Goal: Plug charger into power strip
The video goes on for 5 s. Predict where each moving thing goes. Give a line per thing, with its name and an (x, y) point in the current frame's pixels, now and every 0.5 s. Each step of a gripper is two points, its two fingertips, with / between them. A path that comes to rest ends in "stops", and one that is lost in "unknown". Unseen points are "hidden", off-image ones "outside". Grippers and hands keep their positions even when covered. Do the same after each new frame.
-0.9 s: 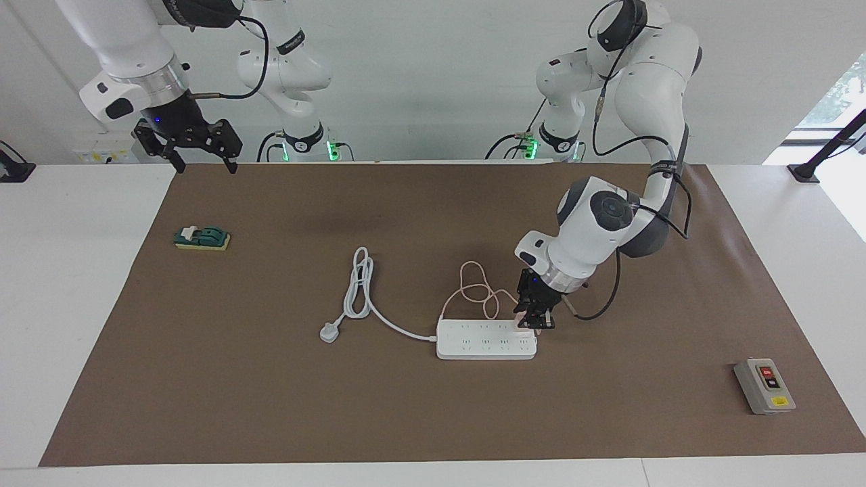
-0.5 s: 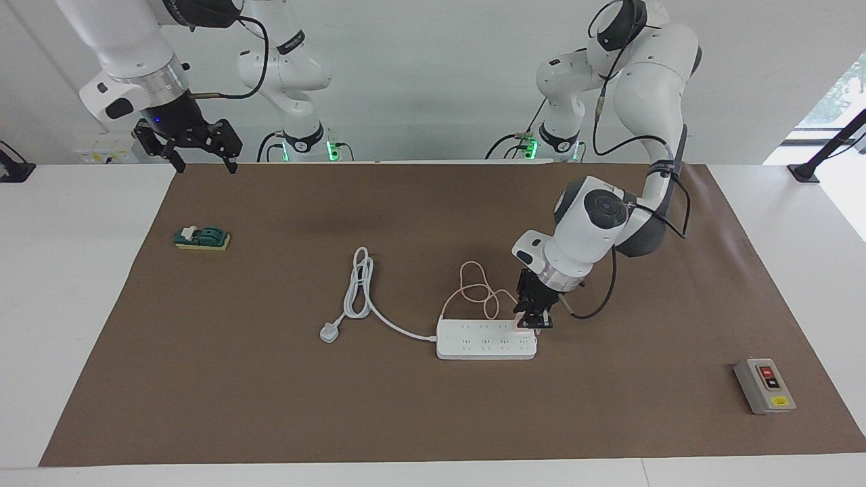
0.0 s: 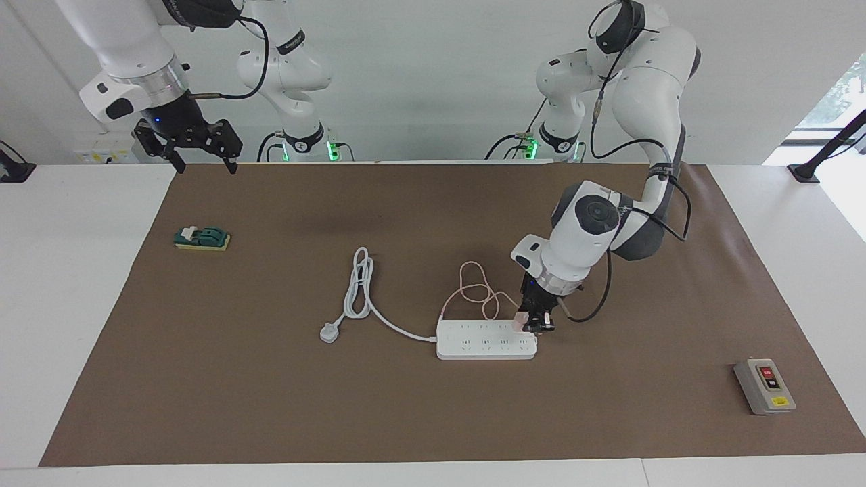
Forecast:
robot's left gripper: (522, 313)/(525, 328) (499, 275)/(519, 311) (558, 218)/(594, 248) (652, 205)/(690, 204) (667, 191)/(707, 183) (665, 194)/(706, 187) (689, 193)/(729, 183) (677, 192)/(717, 183) (665, 183)/(705, 174) (677, 187)/(716, 177) (678, 189)/(717, 179)

